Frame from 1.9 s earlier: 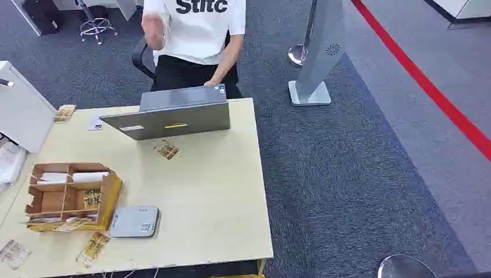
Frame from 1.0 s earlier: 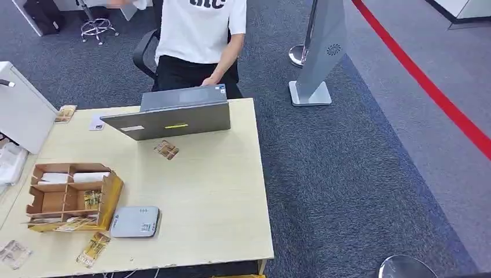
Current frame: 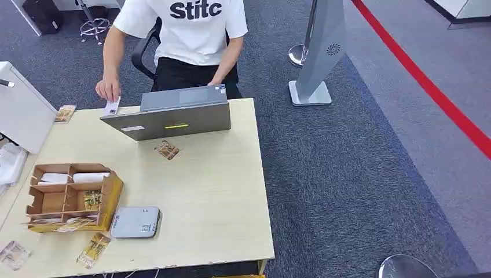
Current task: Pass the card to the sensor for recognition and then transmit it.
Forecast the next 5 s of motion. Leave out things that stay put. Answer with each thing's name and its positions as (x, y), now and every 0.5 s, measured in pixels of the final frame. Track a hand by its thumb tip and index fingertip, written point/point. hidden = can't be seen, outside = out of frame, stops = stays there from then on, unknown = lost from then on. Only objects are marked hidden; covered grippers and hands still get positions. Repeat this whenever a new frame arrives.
white ID card: (111, 107) (117, 98) (129, 88) (151, 73) (155, 75) (152, 75) (151, 76) (154, 75) (160, 77) (159, 79) (155, 80)
yellow cardboard box with compartments: (74, 198) (74, 198) (74, 198) (74, 198) (74, 198) (74, 198) (75, 198) (78, 196) (86, 192) (84, 194) (75, 198)
yellow printed card: (65, 114) (65, 114) (65, 114) (65, 114) (65, 114) (65, 114) (66, 113) (69, 113) (77, 112) (75, 113) (67, 114)
yellow printed card: (93, 250) (93, 250) (93, 250) (93, 250) (93, 250) (93, 250) (93, 249) (97, 247) (102, 242) (101, 244) (94, 250)
human hand on the left: (117, 99)/(110, 101) (121, 91)/(115, 94) (131, 81)/(126, 84) (153, 63)/(147, 68) (157, 65)/(153, 71) (153, 65)/(149, 72) (153, 66)/(149, 73) (156, 66)/(152, 72) (162, 67)/(157, 73) (161, 70)/(156, 76) (157, 72)/(154, 80)

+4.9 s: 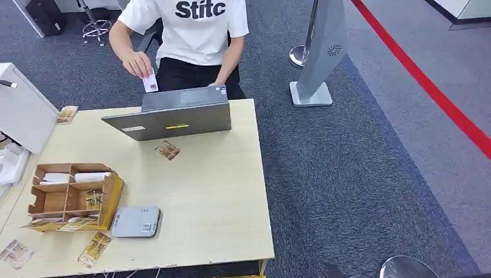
white ID card: (150, 80) (178, 81) (178, 81) (179, 82) (180, 84) (179, 84) (179, 85) (176, 81) (125, 78) (98, 87) (74, 93)
left robot hand: outside outside (118, 273)/(97, 263) (116, 275)/(99, 261) outside (110, 277)/(85, 250) (115, 267)/(66, 244) (103, 230)/(31, 212) (89, 205)/(11, 188) (79, 168)/(32, 128) (62, 157)/(25, 109)
human hand on the left: (151, 71)/(147, 77) (180, 80)/(185, 95) (180, 80)/(185, 94) (181, 82)/(186, 94) (181, 83)/(186, 95) (181, 83)/(185, 96) (180, 83)/(184, 96) (174, 78)/(177, 90) (124, 65)/(121, 73) (101, 73)/(95, 76) (86, 80)/(78, 82)

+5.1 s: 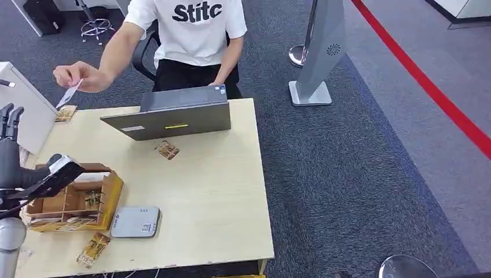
white ID card: (69, 94) (38, 138) (41, 160) (52, 157) (50, 146) (49, 145) (86, 184) (110, 216) (118, 234) (108, 230) (102, 223)
left robot hand: (58, 156)/(21, 108) (36, 166)/(11, 117) (52, 164)/(31, 115) (59, 160)/(52, 129) (51, 148)/(51, 141) (51, 147)/(51, 140) (85, 186)/(85, 180) (116, 215)/(115, 208) (128, 231)/(126, 224) (112, 230)/(110, 223) (102, 227)/(100, 220)
right robot hand: outside outside outside outside outside outside (333, 263)/(347, 257) (334, 259)/(348, 252) (334, 255)/(347, 249) (332, 255)/(344, 248) (328, 255)/(341, 247)
human hand on the left: (82, 81)/(74, 83) (57, 124)/(45, 127) (61, 149)/(50, 154) (70, 145)/(61, 149) (73, 118)/(59, 118) (180, 72)/(175, 78) (185, 81)/(177, 86) stops
human hand on the right: (209, 85)/(212, 92) (212, 85)/(214, 92) (214, 86)/(216, 93) (214, 86)/(216, 93) (213, 86)/(214, 93) (203, 84)/(206, 91) (196, 84)/(202, 89) (194, 84)/(200, 88) (194, 84)/(200, 88) (197, 84)/(202, 88) (198, 85)/(203, 89)

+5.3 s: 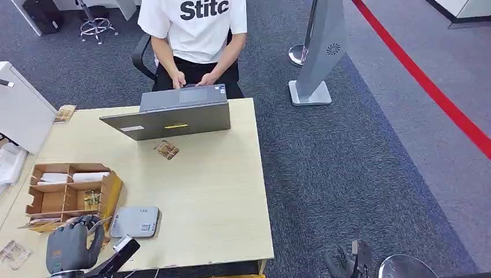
white ID card: (100, 224) (104, 223) (112, 219) (116, 219) (116, 217) (103, 190) (71, 138) (58, 127) (58, 129) (63, 123) (114, 86)
left robot hand: (101, 227)/(98, 219) (109, 223)/(104, 216) (116, 220)/(113, 213) (119, 221)/(116, 214) (119, 219)/(116, 211) (108, 191)/(105, 184) (75, 139)/(71, 132) (61, 128)/(58, 121) (60, 130)/(58, 123) (64, 134)/(54, 120) (75, 146)/(38, 105)
right robot hand: (326, 254)/(339, 247) (325, 252)/(338, 245) (323, 253)/(336, 245) (321, 254)/(335, 246) (320, 254)/(334, 247) (317, 252)/(331, 245) (312, 247)/(325, 241) stops
human hand on the left: (183, 83)/(177, 88) (183, 81)/(179, 88) (184, 79)/(181, 88) (189, 79)/(184, 87) (194, 81)/(183, 88) (191, 82)/(182, 88) (187, 84)/(179, 88) (115, 93)/(90, 101) (82, 111)/(63, 113) (70, 118)/(62, 117) (116, 84)/(110, 91)

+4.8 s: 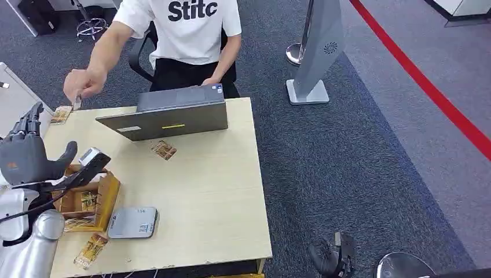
white ID card: (78, 99) (169, 66) (183, 75) (187, 78) (189, 81) (186, 79) (181, 81) (173, 84) (165, 86) (164, 86) (150, 90)
left robot hand: (73, 143)/(41, 104) (77, 150)/(33, 106) (77, 150)/(31, 106) (77, 150)/(31, 106) (77, 150)/(31, 106) (80, 160)/(43, 114) (85, 188)/(66, 139) (84, 222)/(79, 173) (84, 255)/(92, 207) (74, 264)/(76, 214) (65, 263)/(59, 212)
right robot hand: (311, 247)/(323, 239) (313, 249)/(326, 240) (314, 249)/(327, 241) (314, 249)/(327, 241) (314, 250)/(327, 241) (313, 250)/(326, 242) (313, 250)/(326, 243) (315, 252)/(327, 246) (316, 254)/(328, 248) stops
human hand on the left: (82, 96)/(74, 100) (166, 65)/(165, 77) (183, 75)/(181, 81) (186, 77)/(190, 83) (187, 79)/(191, 86) (184, 79)/(188, 87) (180, 81)/(182, 88) (175, 82)/(172, 89) (170, 84)/(163, 90) (169, 84)/(161, 89) (156, 88)/(147, 92)

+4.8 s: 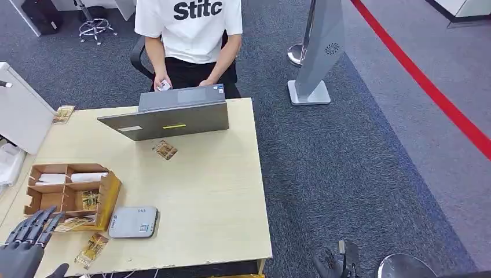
white ID card: (164, 86) (128, 96) (92, 106) (63, 116) (61, 127) (58, 127) (59, 127) (60, 127) stops
yellow cardboard box with compartments: (72, 199) (72, 199) (72, 198) (72, 198) (72, 198) (72, 198) (72, 198) (71, 202) (68, 207) (66, 215) (66, 219)
yellow printed card: (63, 114) (63, 115) (63, 115) (62, 118) (60, 129) (58, 130) (58, 130) (59, 129) stops
yellow printed card: (91, 250) (91, 250) (91, 250) (91, 250) (91, 250) (91, 250) (91, 250) (89, 260) (87, 264) (85, 269) (84, 273)
left robot hand: (67, 265)/(62, 214) (63, 259)/(54, 210) (59, 253)/(46, 205) (57, 245)/(42, 199) (63, 235)/(53, 189) (68, 236)/(70, 189) (79, 238)/(87, 193) (80, 233)/(86, 215) (75, 234)/(81, 220) (71, 230)/(80, 202) (70, 232)/(80, 190)
human hand on the left: (170, 84)/(161, 88) (136, 93)/(127, 98) (102, 103)/(92, 108) (74, 113)/(64, 118) (71, 122)/(59, 127) (67, 126)/(53, 128) (67, 126)/(54, 128) (68, 125)/(54, 128) (68, 125)/(55, 127) (70, 125)/(56, 128) (71, 125)/(59, 130)
human hand on the right: (199, 84)/(203, 91) (201, 84)/(204, 91) (202, 84)/(205, 91) (203, 84)/(206, 91) (203, 85)/(206, 91) (199, 85)/(203, 91) (194, 85)/(198, 91) (188, 86)/(192, 92) (182, 87)/(187, 92) (181, 87)/(186, 92) (193, 87)/(197, 93)

